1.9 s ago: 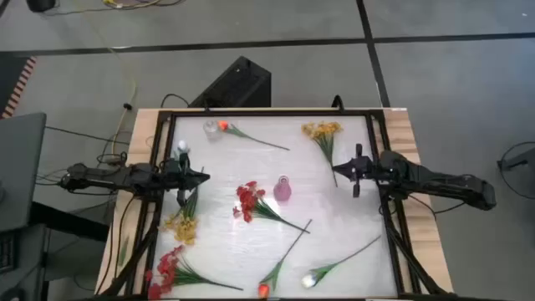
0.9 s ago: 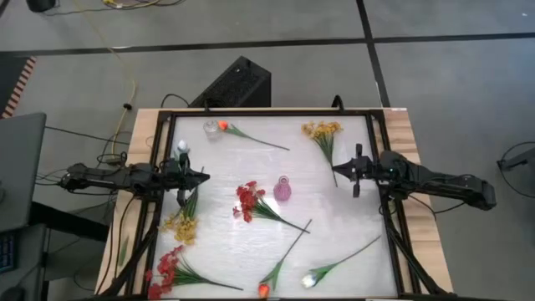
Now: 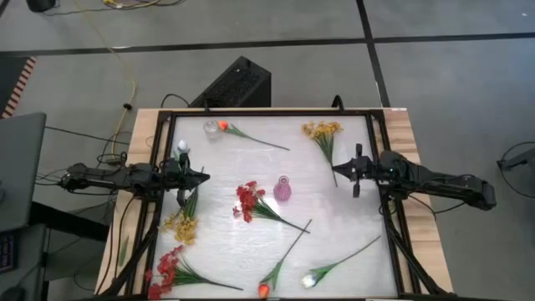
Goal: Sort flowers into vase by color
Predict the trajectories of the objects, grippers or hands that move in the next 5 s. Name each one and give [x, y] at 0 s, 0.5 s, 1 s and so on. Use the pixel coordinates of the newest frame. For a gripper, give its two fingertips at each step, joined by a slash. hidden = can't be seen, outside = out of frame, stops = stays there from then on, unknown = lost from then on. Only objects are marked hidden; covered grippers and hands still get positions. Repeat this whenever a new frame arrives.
red flower bunch: [262, 207] [262, 207] [262, 207] [262, 207] [262, 207] [262, 207] [262, 207] [262, 207] [254, 213] [262, 171] [265, 159]
robot's left gripper: [209, 177]/[209, 177] [209, 177]/[209, 177] [209, 171]/[209, 171] [215, 175]/[215, 175] [224, 192]/[224, 192] [222, 202]/[222, 202] [221, 206]/[219, 212] [222, 204]/[219, 213] [222, 203]/[219, 212] [223, 199]/[221, 207] [223, 199]/[221, 207]
robot's right gripper: [331, 169]/[332, 168] [331, 169]/[332, 168] [332, 163]/[332, 161] [330, 159]/[330, 158] [306, 162]/[307, 159] [286, 217]/[285, 210] [282, 231]/[285, 219] [280, 227]/[285, 217] [279, 228]/[279, 227] [268, 185]/[268, 184] [276, 166]/[277, 165]

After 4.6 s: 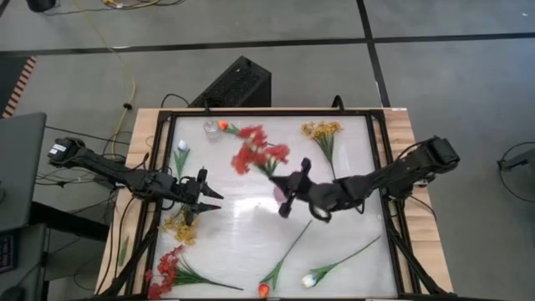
red flower bunch: [265, 161] [265, 158] [266, 156] [269, 157] [283, 168] stops
red flower bunch: [182, 275] [182, 275] [182, 275] [182, 275] [182, 275] [182, 275] [182, 275] [182, 275] [182, 275] [198, 266] [214, 256]
robot's left gripper: [223, 199]/[221, 207] [223, 199]/[221, 207] [222, 200]/[221, 208] [222, 200]/[221, 208] [222, 200]/[220, 208] [222, 200]/[221, 208] [221, 202]/[219, 210] [218, 209]/[216, 217] [217, 209]/[215, 217] [217, 209]/[215, 217] [218, 204]/[216, 212]
robot's right gripper: [271, 177]/[271, 177] [275, 165]/[275, 165] [275, 167]/[276, 166] [279, 172]/[283, 165] [297, 196]/[299, 182] [275, 246]/[273, 229] [238, 282]/[237, 265] [209, 286]/[211, 271] [209, 287]/[211, 273] [222, 286]/[222, 276] [240, 265]/[240, 264]

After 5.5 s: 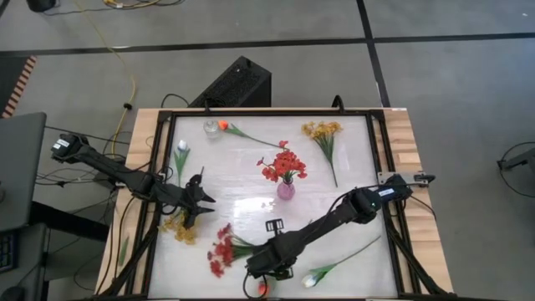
red flower bunch: [241, 249] [242, 245] [244, 240] [244, 240] [242, 240] [246, 233] [290, 225] [295, 210] [300, 196] [298, 170] [293, 170]
robot's right gripper: [278, 246]/[278, 245] [282, 236]/[282, 233] [282, 244]/[283, 231] [263, 245]/[265, 231] [263, 245]/[264, 237] [259, 239]/[259, 238] [314, 221]/[314, 220] [313, 198]/[313, 197] [294, 207]/[294, 206] [294, 177]/[294, 176] [289, 172]/[289, 171]

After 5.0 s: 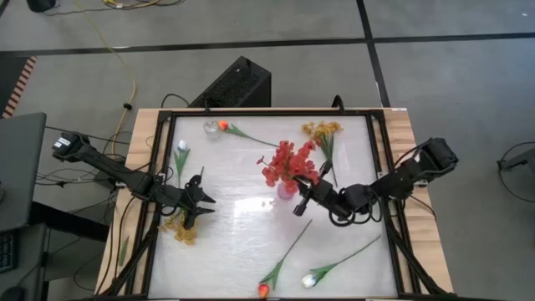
robot's right gripper: [289, 172]/[289, 171] [291, 176]/[291, 175] [291, 173]/[292, 173] [291, 170]/[291, 169] [287, 170]/[287, 170] [287, 175]/[288, 175] [285, 180]/[290, 174] [290, 186]/[296, 174] [304, 217]/[308, 208] [285, 261]/[285, 250] [286, 266]/[282, 255]

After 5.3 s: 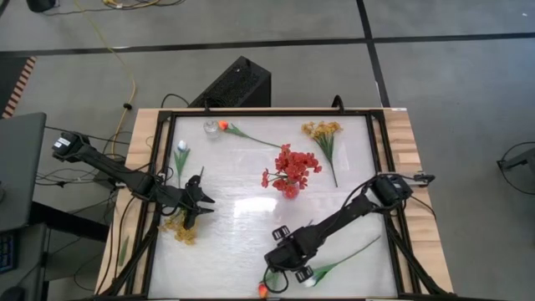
orange tulip: [280, 264] [275, 263] [296, 227] [317, 184] [326, 153] [326, 144] [325, 143] [323, 142] [319, 144] [310, 152] [302, 160]
robot's right gripper: [290, 263]/[286, 254] [284, 258]/[284, 258] [290, 227]/[290, 227] [314, 186]/[314, 186] [328, 149]/[328, 149] [317, 151]/[317, 151] [317, 149]/[317, 149] [316, 147]/[316, 147] [309, 150]/[309, 150] [304, 158]/[304, 158] [301, 164]/[301, 164]

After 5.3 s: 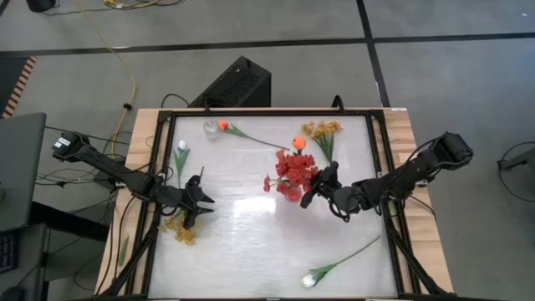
red flower bunch: [293, 178] [293, 184] [293, 189] stops
orange tulip: [297, 165] [294, 169] [291, 174] stops
orange tulip: [246, 135] [246, 135] [246, 135] [246, 135] [246, 135] [246, 135] [246, 135] [250, 137] [269, 144] [288, 152] [300, 156]
robot's right gripper: [298, 170]/[298, 170] [293, 178]/[295, 175] [295, 179]/[298, 174] [313, 188]/[315, 184] [310, 148]/[314, 146] [274, 139]/[277, 137] [262, 140]/[264, 137] [281, 150]/[284, 145] [289, 153]/[290, 153] [316, 165]/[316, 165] [348, 185]/[349, 183]

